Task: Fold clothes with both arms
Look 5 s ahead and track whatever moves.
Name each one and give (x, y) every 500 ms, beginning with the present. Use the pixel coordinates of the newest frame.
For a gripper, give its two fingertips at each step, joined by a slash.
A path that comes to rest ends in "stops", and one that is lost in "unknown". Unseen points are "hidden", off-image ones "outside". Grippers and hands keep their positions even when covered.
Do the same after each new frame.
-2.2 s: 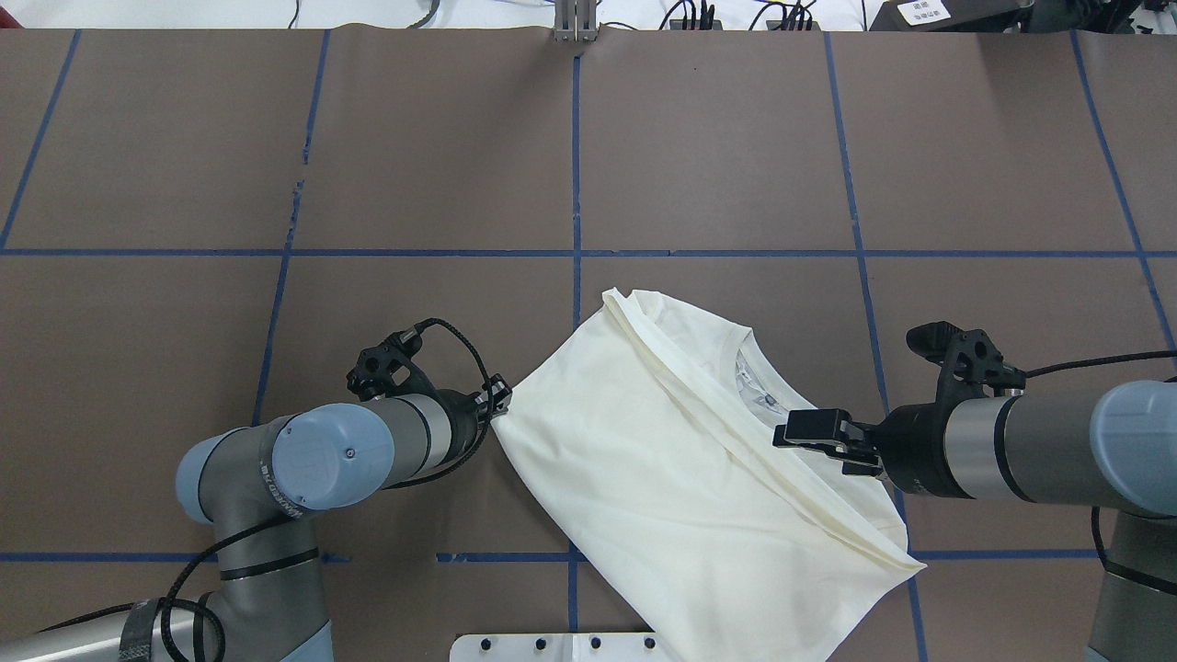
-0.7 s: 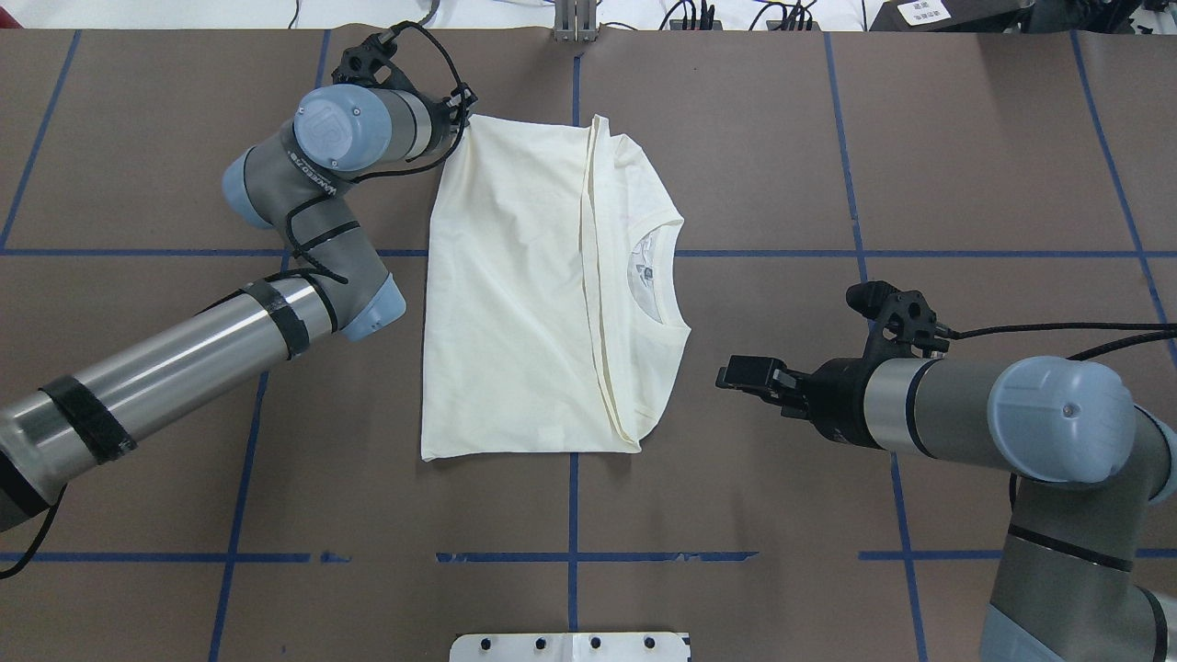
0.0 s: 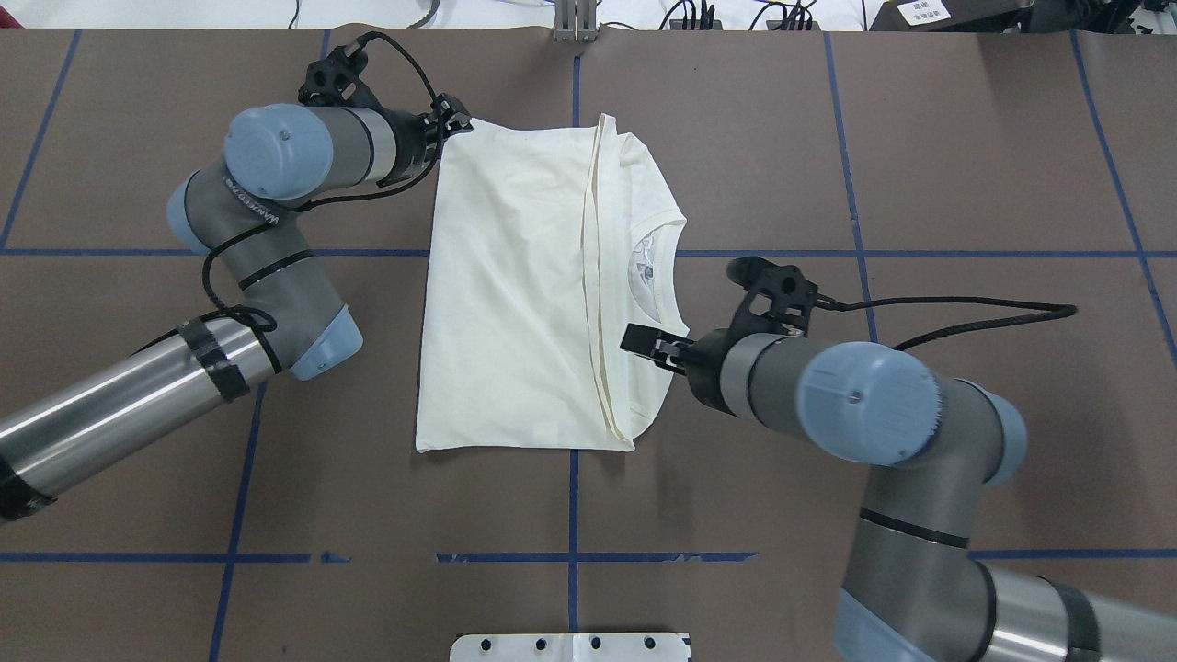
robot's left gripper: (436, 151)/(465, 124) (395, 179)/(425, 151) (381, 186)/(412, 158) (380, 189)/(410, 160) (380, 191)/(411, 163) (383, 196)/(414, 168) stops
robot's right gripper: (630, 344)/(695, 368) (586, 377)/(655, 363) (596, 413)/(659, 383) (620, 411)/(679, 378) (691, 399)/(747, 360) (638, 367)/(697, 330) (600, 336)/(658, 303) (648, 297)/(703, 265) (651, 272)/(712, 247) (577, 319)/(645, 320) (568, 401)/(625, 418)

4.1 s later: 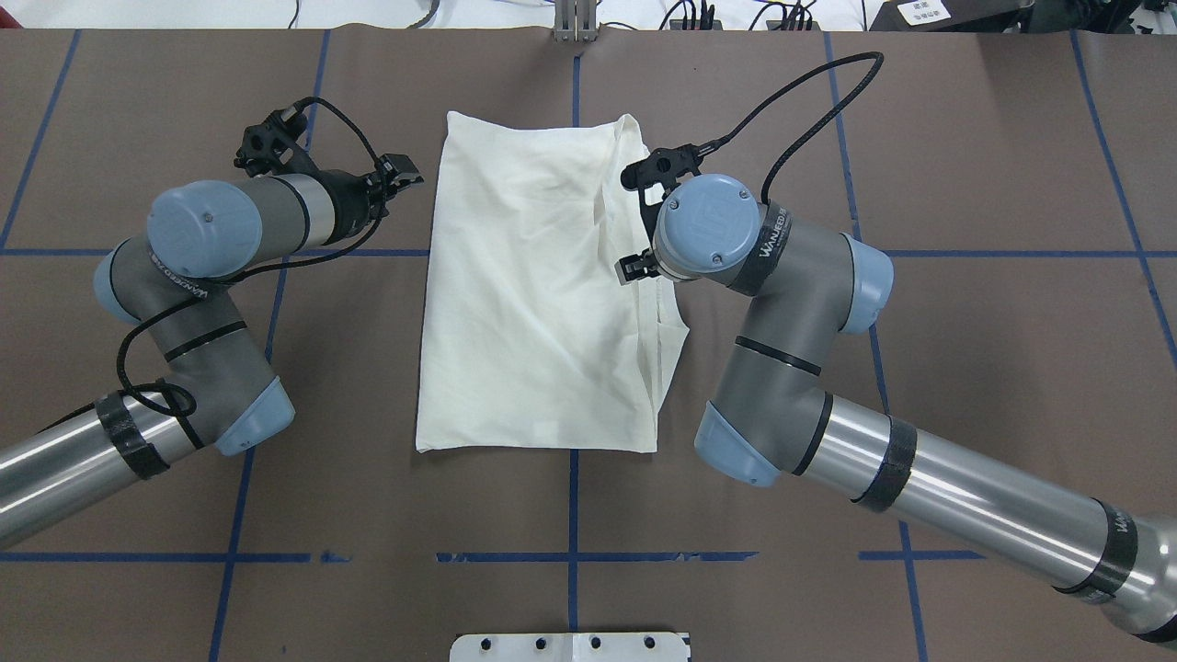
cream white T-shirt: (546, 289) (546, 289) (546, 289) (546, 289) (546, 289) (546, 289) (546, 289) (548, 289) (555, 296) (563, 304) (564, 305)
robot's left gripper: (387, 205)/(419, 175) (391, 202)/(423, 172) (390, 201)/(423, 171) (391, 200)/(423, 171) (392, 200)/(424, 170) (393, 199)/(425, 169) (390, 201)/(423, 171) (389, 201)/(421, 171) (408, 266)/(440, 232) (423, 403)/(455, 367) (432, 472)/(464, 435)
robot's right gripper: (638, 272)/(702, 252) (559, 347)/(627, 355) (573, 414)/(626, 432) (589, 422)/(638, 443) (608, 408)/(656, 430) (617, 415)/(661, 434) (632, 419)/(642, 424) (634, 412)/(636, 414) (651, 417)/(654, 418) stops

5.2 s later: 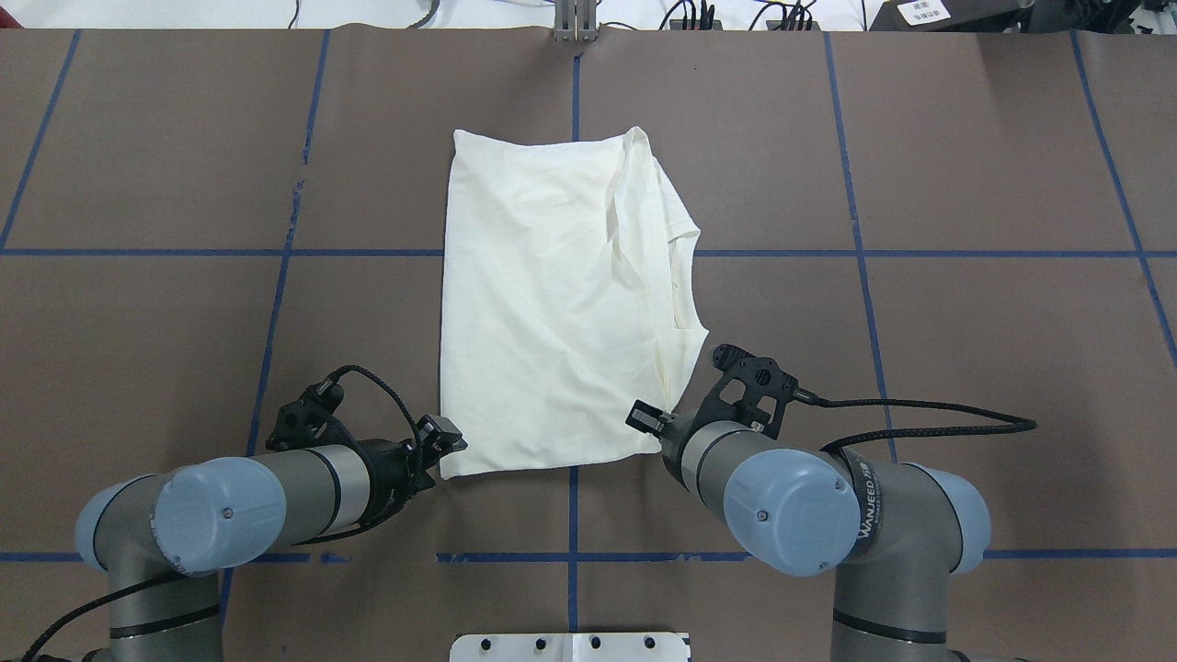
cream white T-shirt: (565, 305) (565, 305) (565, 305) (565, 305) (569, 319) (585, 400) (601, 447) (603, 409) (602, 392) (605, 385) (604, 377)
robot's left gripper: (434, 475)/(464, 440) (437, 478)/(463, 448) (441, 490)/(465, 464) (460, 470)/(461, 469) (457, 452)/(458, 451) (455, 550)/(456, 549) (461, 548)/(462, 546) (479, 395)/(480, 394) (489, 320)/(490, 319) (510, 283)/(511, 282) (505, 250)/(508, 247)
robot's right gripper: (658, 421)/(661, 422) (659, 421)/(661, 423) (658, 422)/(661, 424) (658, 424)/(660, 425) (651, 436)/(654, 438) (684, 533)/(687, 534) (696, 556)/(699, 557) (686, 462)/(688, 463) (686, 387)/(689, 389) (698, 351)/(700, 353) (690, 299)/(710, 310)

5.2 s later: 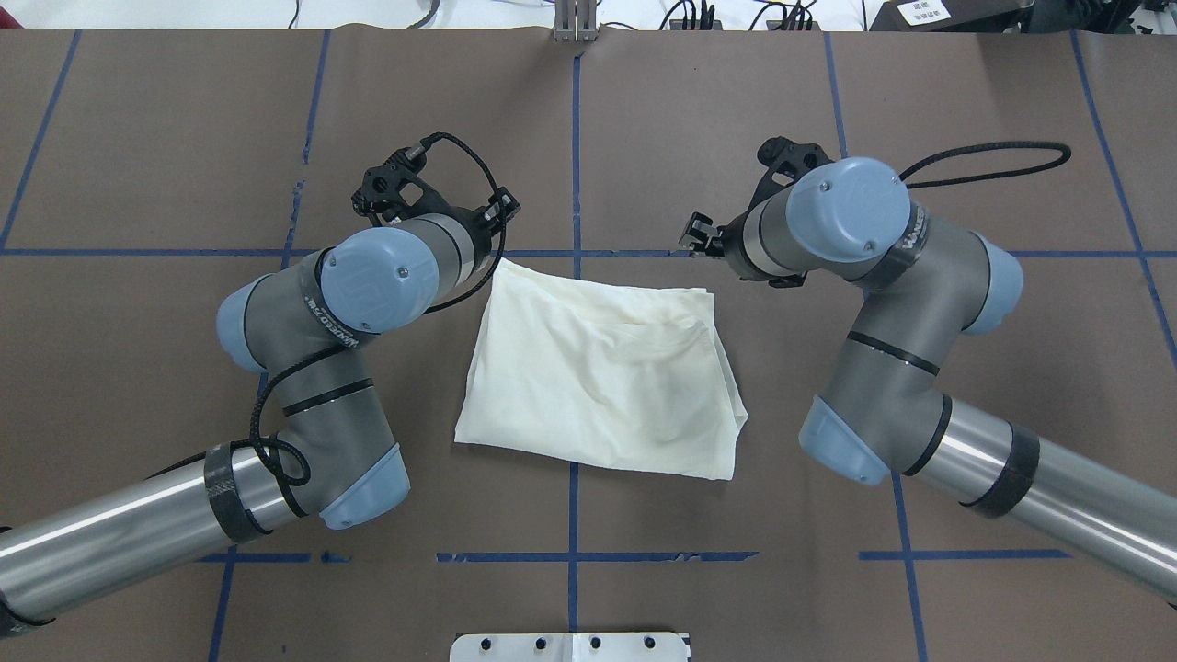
cream white T-shirt: (601, 373) (601, 373) (601, 373) (601, 373) (601, 373) (601, 373) (601, 373) (608, 368) (618, 361) (628, 354) (633, 351)
robot's left gripper: (480, 236)/(507, 211) (470, 240)/(507, 207) (461, 243)/(498, 209) (455, 243)/(492, 210) (440, 248)/(476, 215) (435, 243)/(471, 210) (437, 245)/(473, 212) (440, 249)/(476, 217) (446, 256)/(481, 224) (454, 268)/(489, 236) (462, 268)/(496, 236)
robot's right gripper: (695, 255)/(737, 274) (672, 251)/(735, 276) (640, 281)/(698, 312) (660, 295)/(695, 320) (673, 304)/(708, 329) (676, 307)/(707, 335) (670, 308)/(697, 334) (678, 323)/(692, 336) (697, 309)/(698, 309) (720, 286)/(720, 286) (728, 269)/(744, 278)

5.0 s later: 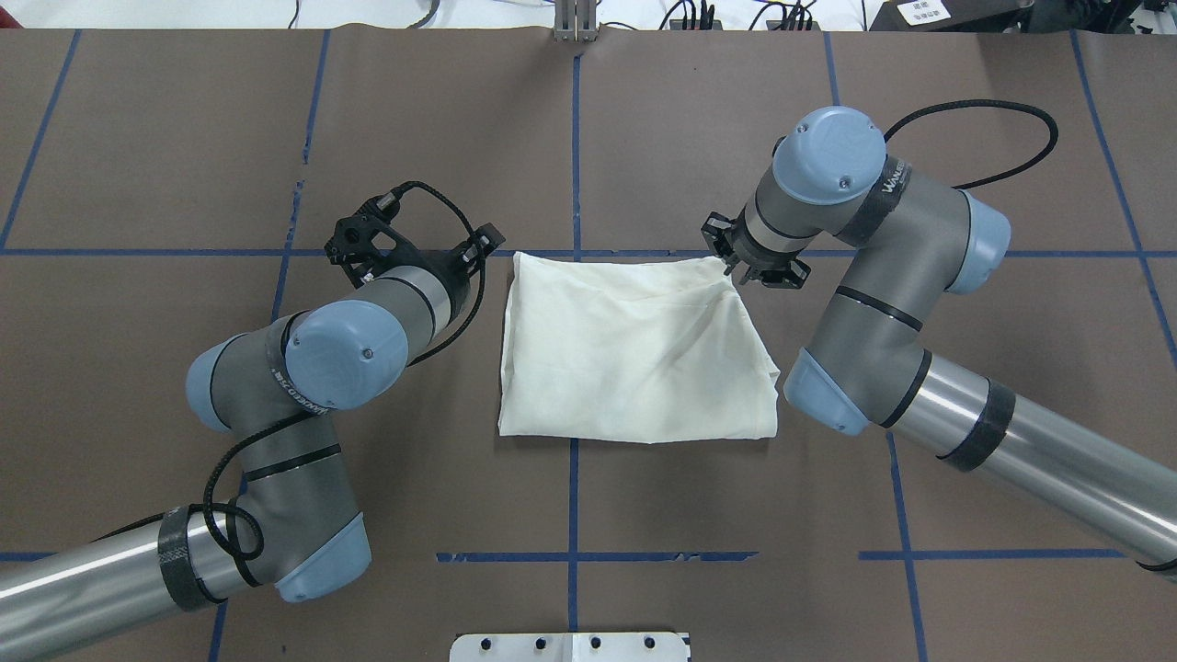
robot's left gripper: (460, 268)/(494, 236) (523, 313)/(536, 300) (528, 353)/(528, 353) (524, 364)/(525, 364) (511, 369)/(511, 369) (485, 368)/(486, 367) (427, 337)/(428, 337) (323, 287)/(324, 287) (143, 242)/(145, 242) outside outside
robot's right gripper: (728, 271)/(741, 279) (725, 260)/(744, 271) (721, 258)/(736, 266) (721, 256)/(737, 265) (720, 252)/(738, 263) (733, 257)/(753, 269) (747, 254)/(768, 267) (795, 256)/(832, 271) (934, 238)/(1009, 241) (1150, 219)/outside outside

